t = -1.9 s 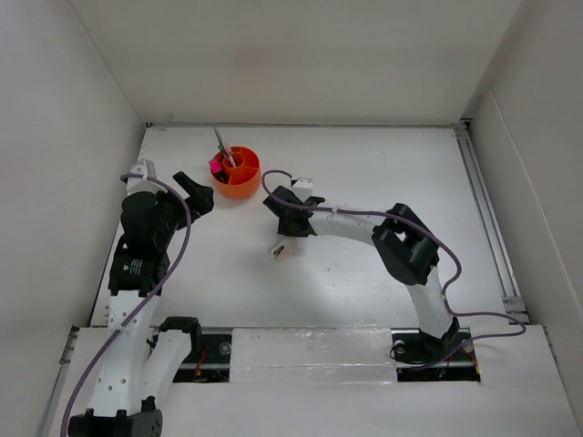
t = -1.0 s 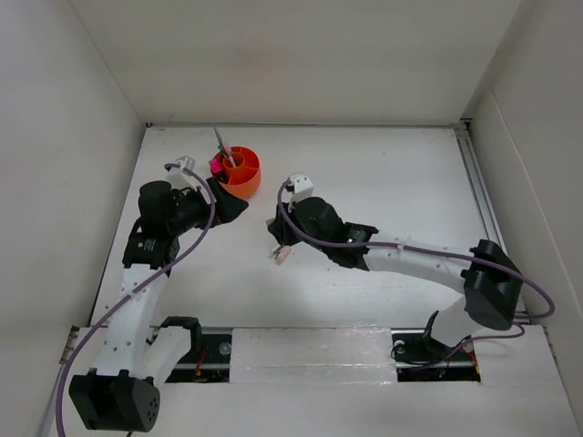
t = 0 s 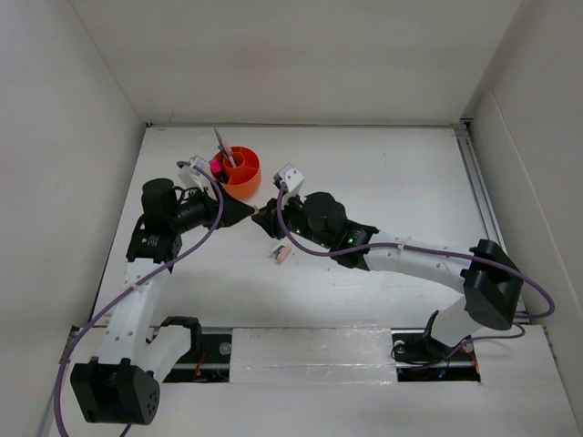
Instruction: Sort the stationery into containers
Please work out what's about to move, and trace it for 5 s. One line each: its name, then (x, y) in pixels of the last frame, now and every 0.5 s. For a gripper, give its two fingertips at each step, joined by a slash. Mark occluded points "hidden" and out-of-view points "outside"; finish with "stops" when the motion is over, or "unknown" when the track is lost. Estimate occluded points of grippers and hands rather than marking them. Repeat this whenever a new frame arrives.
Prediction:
small tan eraser: (256, 211) (254, 213) (253, 215) (247, 205) (232, 170) hidden hidden (250, 154) (250, 155) hidden hidden
robot's left gripper: (239, 209)/(252, 208) (243, 209)/(251, 209) (250, 210)/(252, 210) (245, 205)/(247, 205) (227, 172)/(229, 171) (238, 121)/(240, 120) (250, 145)/(253, 144) (245, 148)/(247, 147) (244, 151)/(247, 150) (241, 151)/(252, 148) (232, 128)/(263, 117)
robot's right gripper: (252, 216)/(257, 211) (248, 217)/(252, 212) (248, 218)/(253, 213) (240, 220)/(258, 202) (279, 215)/(303, 199) (315, 223)/(339, 208) (322, 228)/(347, 213) (325, 229)/(349, 215) (329, 231)/(353, 216) (330, 232)/(354, 217) (318, 234)/(347, 222)

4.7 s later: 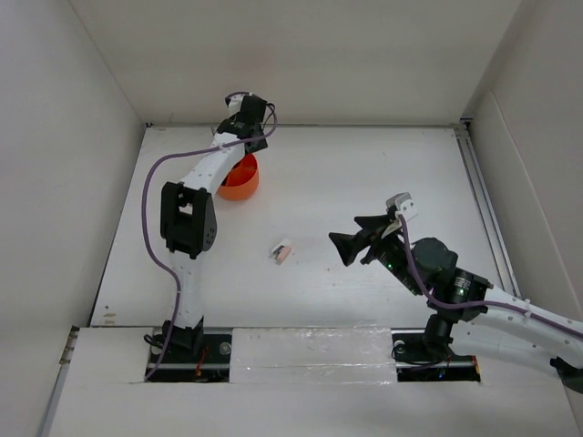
pink and white mini stapler: (281, 251) (281, 251) (281, 251) (281, 251) (281, 251) (282, 252) (286, 250) (288, 225) (289, 208) hidden hidden
robot's left gripper: (242, 150)/(255, 146) (219, 115)/(253, 102) (182, 195)/(218, 182) (180, 215)/(214, 203) (182, 215)/(216, 202) (182, 215)/(215, 202) (196, 212)/(230, 207) (242, 218)/(265, 223) (251, 213)/(272, 216) (260, 217)/(276, 220) (264, 219)/(272, 220)
robot's right gripper: (329, 232)/(354, 217) (304, 235)/(335, 229) (279, 228)/(309, 239) (277, 231)/(302, 245) (277, 238)/(298, 251) (283, 244)/(292, 250) (292, 240)/(302, 245) (300, 194)/(311, 198) (277, 196)/(287, 198) (257, 204)/(268, 204) (251, 206)/(262, 206)

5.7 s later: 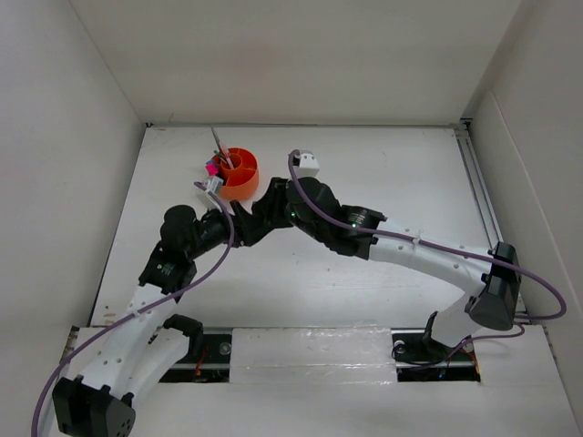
pink and white mini stapler: hidden (263, 220) (261, 220) (257, 219) (255, 217) (251, 199) hidden hidden hidden hidden hidden
robot's left gripper: (257, 222)/(273, 223) (251, 216)/(266, 218) (253, 214)/(262, 215) (254, 213)/(259, 214) (252, 212)/(257, 212) (247, 209)/(252, 208) (243, 144)/(251, 145) (247, 162)/(254, 165) (235, 161)/(242, 164) (238, 168)/(244, 172) (238, 167)/(244, 172)
robot's right gripper: (253, 208)/(264, 207) (254, 206)/(265, 207) (252, 206)/(262, 208) (248, 207)/(258, 209) (240, 206)/(258, 209) (253, 203)/(279, 209) (324, 191)/(350, 198) (348, 203)/(374, 206) (345, 210)/(371, 210) stops

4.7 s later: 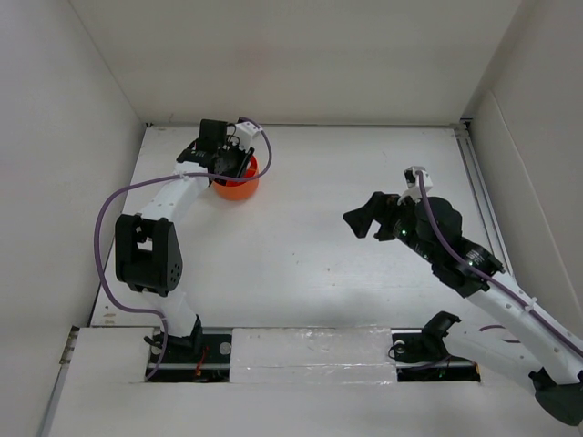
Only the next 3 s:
robot's left gripper: (238, 168)/(244, 172) (239, 167)/(245, 171) (240, 172)/(245, 176) (238, 175)/(244, 179) (238, 175)/(246, 180) (238, 172)/(247, 178) (177, 135)/(219, 139)
robot's right gripper: (345, 214)/(371, 212) (347, 214)/(373, 212) (350, 214)/(375, 212) (350, 215)/(376, 212) (351, 216)/(377, 213) (351, 216)/(377, 213) (373, 199)/(405, 196)

